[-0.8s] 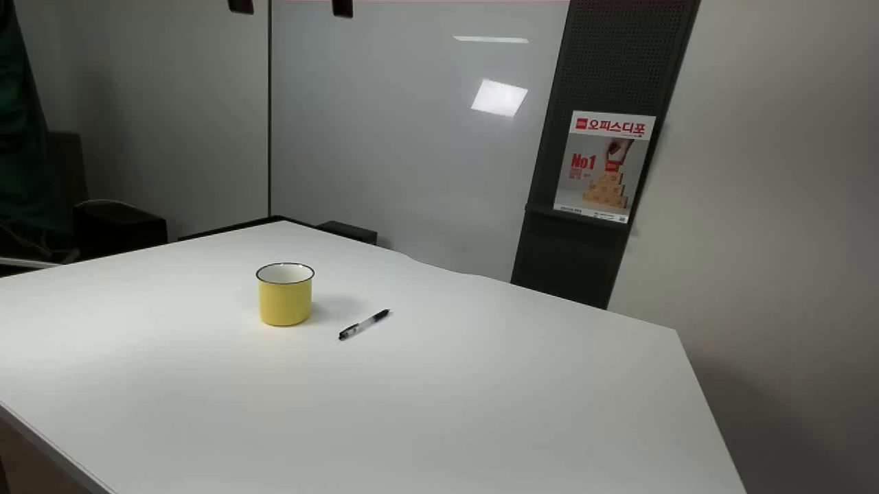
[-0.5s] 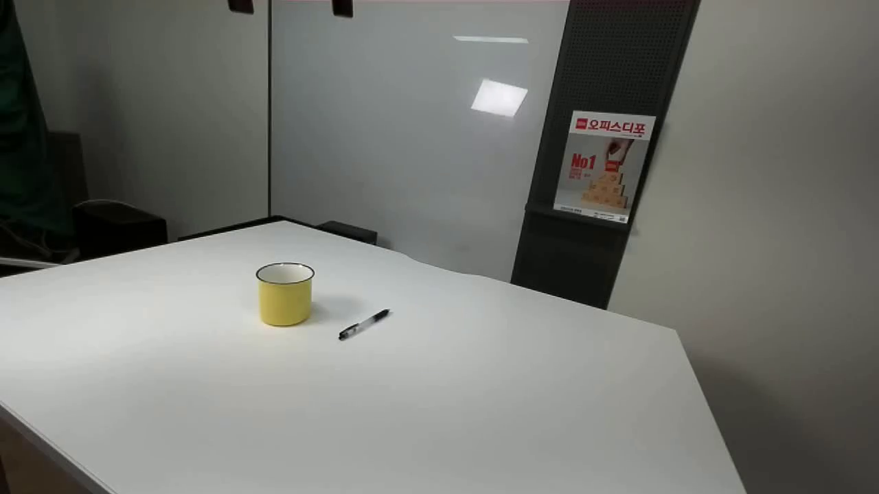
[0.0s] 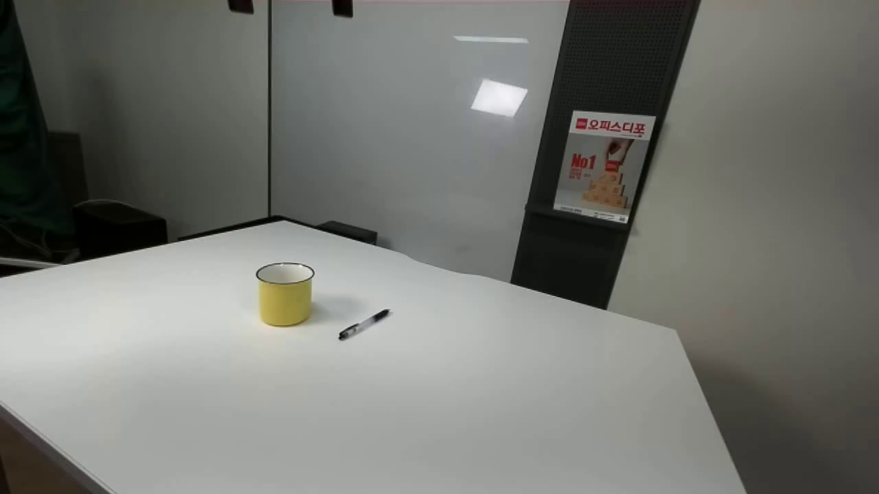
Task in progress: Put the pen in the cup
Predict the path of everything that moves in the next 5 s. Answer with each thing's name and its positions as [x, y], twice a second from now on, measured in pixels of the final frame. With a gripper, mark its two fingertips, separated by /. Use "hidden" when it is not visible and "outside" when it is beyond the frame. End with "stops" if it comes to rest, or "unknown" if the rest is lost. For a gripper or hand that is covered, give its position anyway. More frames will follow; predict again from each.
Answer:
gripper: [344, 13]/[251, 10] [397, 60]/[316, 59] [442, 179]/[377, 178] [412, 220]/[364, 217] [414, 225]/[366, 221] [404, 269]/[359, 258] [400, 291]/[357, 282] [394, 300]/[353, 292] [391, 312]/[351, 304] [386, 321]/[346, 311] [387, 330]/[347, 320]

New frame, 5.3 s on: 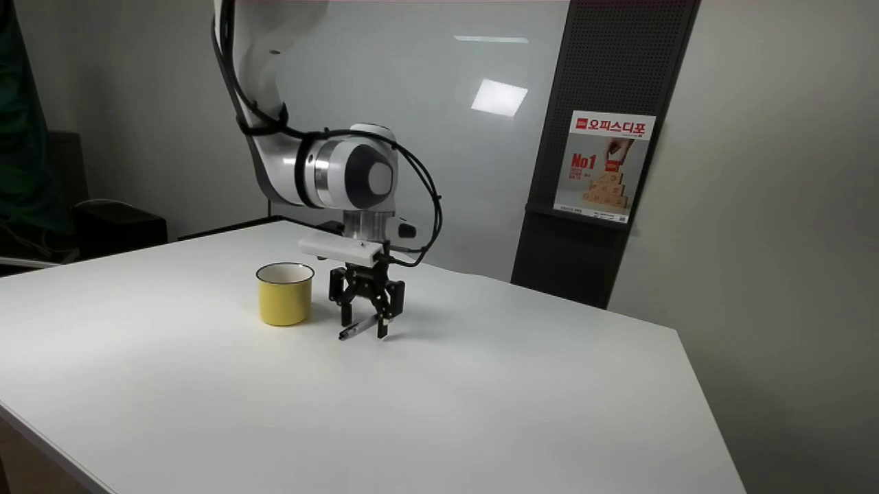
black and clear pen: [364, 324] [366, 327] [367, 311] [358, 282] [316, 215] [292, 212] [280, 235] [277, 245] [278, 252] [283, 268] [287, 285]
gripper: [381, 336]/[348, 326] [373, 331]/[359, 327] [373, 326]/[367, 324] [368, 286]/[361, 284] [324, 213]/[315, 212] [295, 212]/[285, 211] [284, 243]/[275, 242] [278, 250]/[269, 248] [283, 256]/[274, 255] [285, 264]/[275, 262] [303, 262]/[265, 255]

